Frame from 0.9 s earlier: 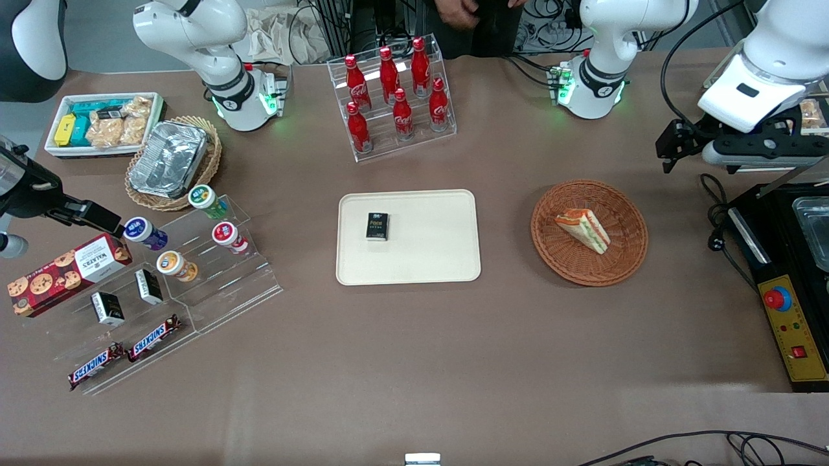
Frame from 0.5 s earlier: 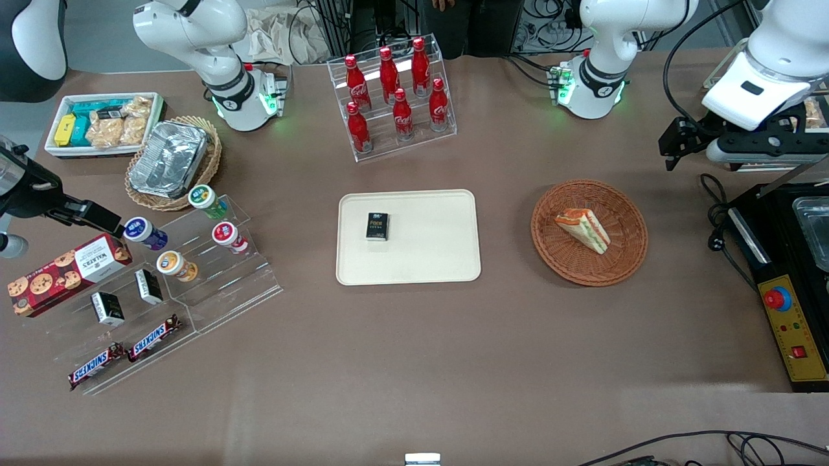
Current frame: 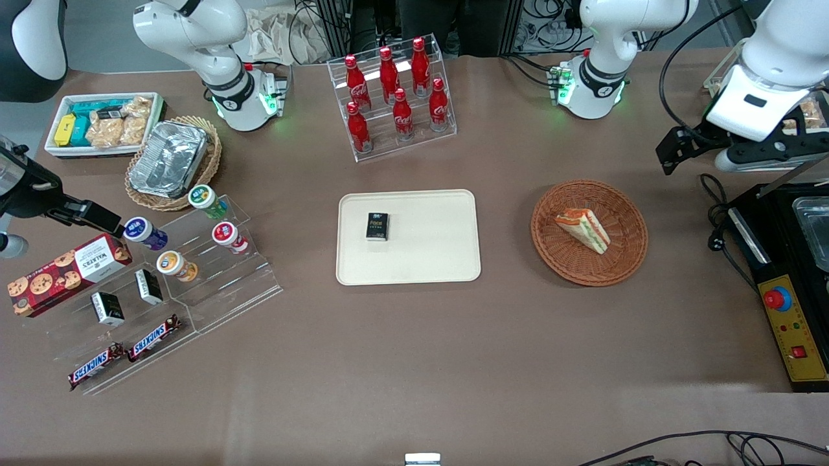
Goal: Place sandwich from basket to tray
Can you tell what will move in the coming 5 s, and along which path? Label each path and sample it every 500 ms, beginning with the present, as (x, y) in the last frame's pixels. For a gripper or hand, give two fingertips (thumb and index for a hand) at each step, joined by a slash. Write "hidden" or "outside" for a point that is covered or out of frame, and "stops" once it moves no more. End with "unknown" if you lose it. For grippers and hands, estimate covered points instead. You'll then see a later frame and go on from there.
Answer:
wrapped triangular sandwich: (584, 229) (584, 229) (584, 229) (584, 229) (584, 229) (584, 229) (586, 229) (590, 227) (594, 225) (589, 206) (519, 204)
hand on the left: outside outside outside (471, 2)/(463, 9) (500, 5)/(491, 12) (441, 10)/(433, 15) (425, 12)/(416, 17) (456, 12)/(447, 17) (484, 12)/(475, 17) (464, 12)/(455, 16) (400, 13)/(392, 17)
hand on the right: outside outside outside outside (530, 1)/(534, 5) (477, 5)/(483, 9) (462, 7)/(469, 11) (493, 7)/(500, 10) (522, 7)/(528, 9) (502, 12)/(510, 15) (447, 12)/(455, 15)
gripper: (667, 170)/(721, 163) (640, 162)/(682, 144) (622, 172)/(656, 149) (603, 201)/(630, 179) (577, 225)/(601, 203) (576, 232)/(598, 209) (575, 237)/(596, 215) (578, 235)/(586, 227) (592, 223)/(599, 218) (585, 191)/(594, 188) (501, 182)/(510, 181)

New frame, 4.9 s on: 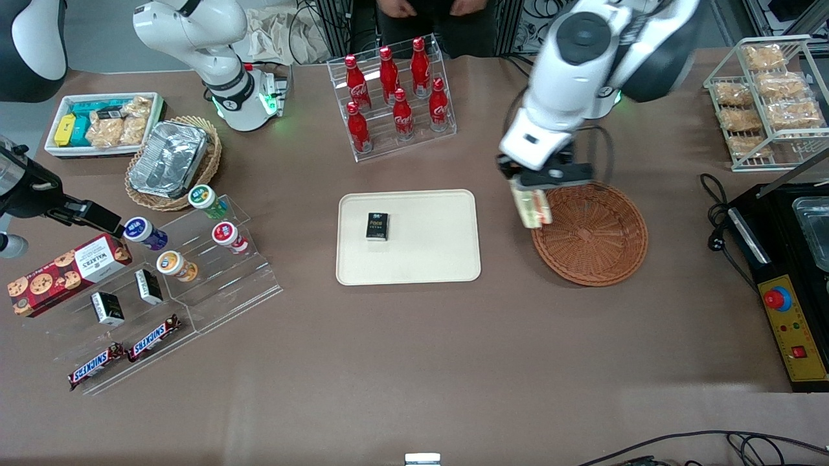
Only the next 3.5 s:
wrapped triangular sandwich: (530, 203) (481, 207) (474, 216) (467, 225) stops
hand on the left: (414, 13)/(405, 17) (349, 13)/(344, 19) (398, 12)/(393, 22) (447, 12)/(442, 25) (448, 12)/(443, 24) (417, 11)/(412, 22) (351, 4)/(345, 12) (368, 6)/(364, 14)
hand on the right: (452, 13)/(460, 16) (431, 8)/(438, 14) outside outside outside (508, 11)/(512, 18) (455, 16)/(461, 25) (470, 9)/(474, 17)
gripper: (522, 183)/(531, 182) (469, 188)/(478, 188) (463, 209)/(471, 210) (458, 215)/(465, 217) (454, 221)/(468, 224) (457, 228)/(494, 232) (513, 214)/(558, 212) (593, 187)/(642, 189)

